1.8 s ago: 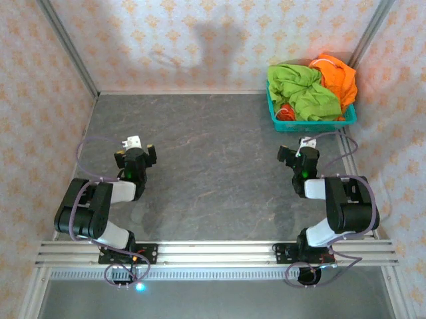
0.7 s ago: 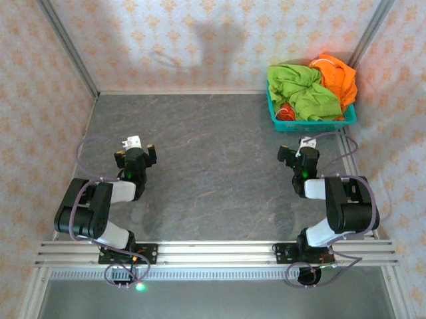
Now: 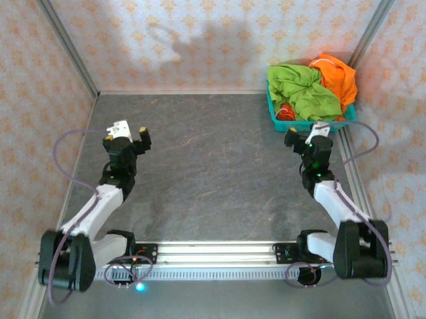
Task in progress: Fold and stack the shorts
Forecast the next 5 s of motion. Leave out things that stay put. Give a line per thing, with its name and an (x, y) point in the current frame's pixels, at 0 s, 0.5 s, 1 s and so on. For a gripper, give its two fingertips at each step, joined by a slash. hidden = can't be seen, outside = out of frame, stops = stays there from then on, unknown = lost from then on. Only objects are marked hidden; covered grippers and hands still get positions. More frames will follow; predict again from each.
lime green shorts: (303, 92) (303, 92) (303, 92) (303, 92) (303, 92) (302, 91) (297, 87) (282, 73) (256, 65) (225, 130) (220, 168)
robot's left gripper: (115, 135)/(141, 130) (116, 134)/(143, 132) (127, 151)/(152, 151) (126, 155)/(151, 154) (124, 157)/(150, 156) (124, 157)/(150, 156) (123, 157)/(148, 156) (122, 157)/(148, 156) (122, 157)/(148, 156) (119, 158)/(145, 156) (121, 171)/(140, 157)
robot's right gripper: (294, 130)/(317, 136) (301, 89)/(327, 96) (298, 92)/(317, 98) (296, 106)/(313, 112) (296, 106)/(313, 114) (303, 113)/(303, 113) (312, 84)/(312, 84) (305, 53)/(305, 53) (258, 12)/(258, 12) (254, 79)/(271, 80) (246, 139)/(266, 133)

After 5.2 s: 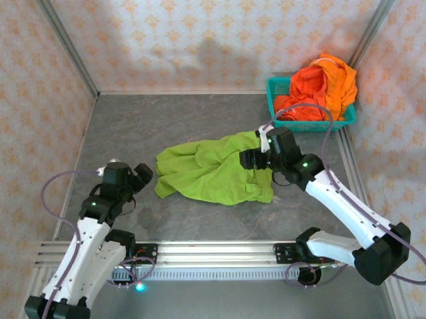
lime green shorts: (219, 168) (219, 168) (219, 168) (220, 168) (221, 166) (222, 165) (222, 165) (214, 157) (179, 132) (143, 106) (175, 131)
robot's left gripper: (130, 186)/(146, 170) (151, 195)/(163, 187) (154, 195)/(165, 191) (161, 191)/(163, 191) (159, 158)/(159, 158) (157, 165)/(157, 165) (158, 167)/(158, 167) (145, 147)/(145, 147) (102, 76)/(102, 76) (20, 27)/(20, 27) (94, 29)/(94, 29)
robot's right gripper: (243, 155)/(262, 150) (249, 175)/(267, 174) (250, 172)/(268, 172) (251, 173)/(269, 173) (254, 177)/(270, 178) (255, 195)/(269, 197) (254, 195)/(264, 196) (259, 171)/(261, 171) (265, 113)/(266, 113) (238, 100)/(240, 99) (246, 110)/(248, 110)

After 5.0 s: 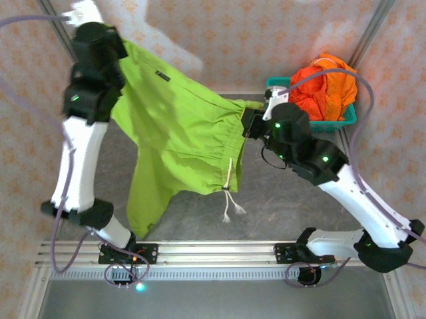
lime green shorts: (175, 131) (207, 146) (207, 146) (207, 146) (207, 145) (198, 134) (192, 140) (192, 140) (192, 140) (194, 137) (195, 133)
robot's left gripper: (92, 28)/(92, 28) (149, 66)/(161, 65) (127, 111)/(149, 101) (148, 160)/(159, 154) (158, 152)/(159, 152) (146, 114)/(146, 114) (125, 146)/(142, 133) (129, 177)/(148, 161) (132, 183)/(148, 169) (139, 179)/(143, 175) (132, 154)/(132, 154)
robot's right gripper: (246, 110)/(248, 110) (254, 106)/(263, 110) (246, 119)/(263, 127) (250, 150)/(266, 157) (254, 162)/(271, 169) (258, 167)/(275, 174) (251, 169)/(266, 175) (236, 164)/(248, 166) (240, 170)/(243, 170) (241, 170)/(242, 170) (245, 151)/(245, 151)

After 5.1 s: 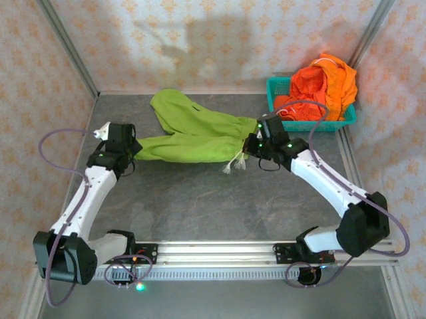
lime green shorts: (196, 132) (193, 139) (194, 142) (193, 142) (193, 142) (193, 141) (195, 147) (198, 158) stops
robot's left gripper: (127, 146)/(127, 146) (129, 142)/(130, 142) (123, 139)/(138, 128) (133, 164)/(144, 153) (141, 158)/(148, 149) (141, 146)/(141, 146) (126, 144)/(126, 144) (131, 183)/(131, 183) stops
robot's right gripper: (246, 145)/(246, 145) (258, 145)/(258, 145) (258, 147)/(258, 147) (254, 149)/(254, 149) (254, 149)/(254, 149) (255, 150)/(255, 150) (258, 152)/(258, 152) (257, 194)/(257, 194) (253, 186)/(262, 188) (249, 154)/(262, 159) (250, 138)/(260, 143)

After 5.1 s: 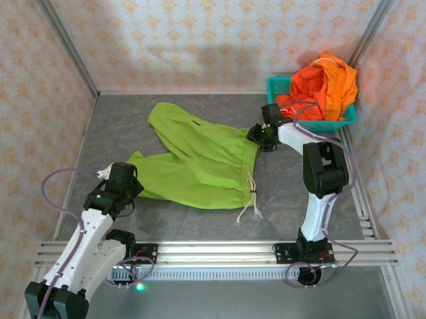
lime green shorts: (198, 161) (196, 152) (196, 148) (195, 148) (194, 148) (194, 148) (194, 148) (193, 148) (180, 134) (168, 120) (156, 80)
robot's left gripper: (131, 186)/(131, 186) (126, 187)/(126, 187) (120, 186)/(120, 186) (121, 187)/(121, 187) (122, 185)/(122, 185) (124, 184)/(124, 184) (124, 184)/(124, 184) (124, 184)/(124, 184) (106, 136)/(106, 136) (83, 83)/(83, 83) (66, 38)/(66, 38)
robot's right gripper: (250, 139)/(258, 144) (255, 126)/(255, 126) (259, 109)/(259, 109) (252, 115)/(261, 120) (228, 125)/(245, 121) (236, 188)/(240, 172) (237, 186)/(238, 170) (239, 179)/(239, 178) (238, 135)/(238, 135) (239, 100)/(239, 100) (230, 47)/(230, 47)

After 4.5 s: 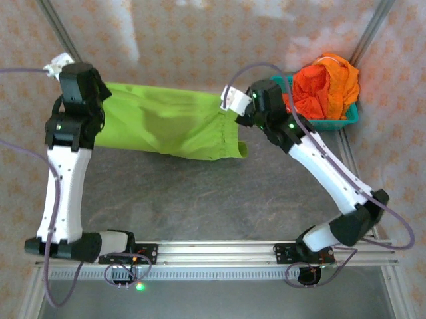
lime green shorts: (168, 120) (156, 80) (170, 118) (177, 144) (180, 147) (184, 146) (186, 146) (187, 147) (196, 150) (208, 155) (211, 157)
robot's left gripper: (83, 82)/(83, 82) (66, 37)/(66, 37) (93, 103)/(93, 103) (108, 128)/(108, 128) (127, 105)/(127, 105) (138, 98)/(138, 98) (134, 93)/(150, 89) (126, 121)/(149, 110) (140, 151)/(158, 139) (122, 155)/(139, 141) (148, 154)/(164, 147)
robot's right gripper: (239, 100)/(239, 99) (230, 46)/(230, 46) (250, 100)/(250, 100) (251, 149)/(251, 149) (252, 156)/(252, 156) (252, 150)/(252, 150) (256, 147)/(268, 144) (215, 153)/(232, 154) (222, 174)/(239, 179) (250, 167)/(269, 171) (240, 155)/(257, 162)

